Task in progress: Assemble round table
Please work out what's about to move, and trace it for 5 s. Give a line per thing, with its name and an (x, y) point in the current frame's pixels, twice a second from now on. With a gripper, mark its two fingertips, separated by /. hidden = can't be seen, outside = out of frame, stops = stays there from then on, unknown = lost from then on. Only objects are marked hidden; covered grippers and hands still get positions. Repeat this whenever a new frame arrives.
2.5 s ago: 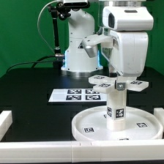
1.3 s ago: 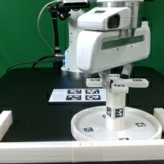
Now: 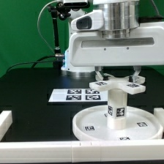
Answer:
gripper: (108, 85)/(129, 85) (110, 85)/(128, 87) (113, 84)/(124, 88) (117, 84)/(120, 89) (117, 80)/(122, 86) (118, 73)/(126, 78) (114, 75)/(137, 77) (111, 76)/(141, 75) (108, 78)/(139, 75) (109, 79)/(135, 74) (113, 80)/(126, 73)

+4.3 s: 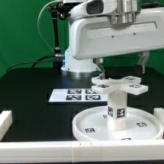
gripper: (108, 79)/(136, 73) (111, 79)/(130, 73) (116, 81)/(123, 74) (122, 82)/(120, 75) (120, 85)/(118, 78) (119, 87)/(118, 79) (118, 91)/(117, 82) (116, 91)/(115, 83) (114, 90)/(117, 84) (109, 89)/(123, 85) (107, 89)/(125, 86)

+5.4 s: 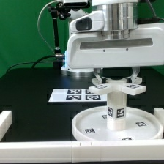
gripper: (107, 87)/(128, 87) (108, 86)/(128, 87) (109, 85)/(125, 88) (114, 85)/(122, 89) (118, 84)/(118, 90) (120, 84)/(117, 90) (122, 74)/(122, 80) (121, 74)/(125, 80) (114, 77)/(135, 79) (109, 78)/(139, 77) (110, 77)/(142, 75)

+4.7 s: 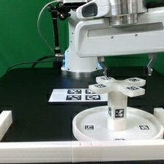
white cross-shaped table base: (118, 86) (118, 86) (118, 86) (118, 86) (118, 86) (118, 86) (116, 86) (114, 86) (113, 86) (116, 85) (118, 85)
white cylindrical table leg: (117, 109) (117, 109) (117, 109) (117, 109) (117, 109) (117, 109) (116, 110) (114, 110) (113, 110) (115, 110) (117, 109)
white round tabletop: (118, 126) (118, 126) (118, 126) (118, 126) (118, 126) (118, 126) (117, 126) (115, 126) (114, 126) (116, 126) (118, 126)
gripper: (111, 77)/(143, 75) (110, 78)/(142, 74) (111, 79)/(134, 73) (113, 80)/(128, 73) (118, 84)/(119, 76) (116, 88)/(118, 79) (116, 91)/(118, 82) (112, 90)/(114, 84) (110, 90)/(116, 84) (110, 89)/(122, 84) (109, 88)/(127, 85)

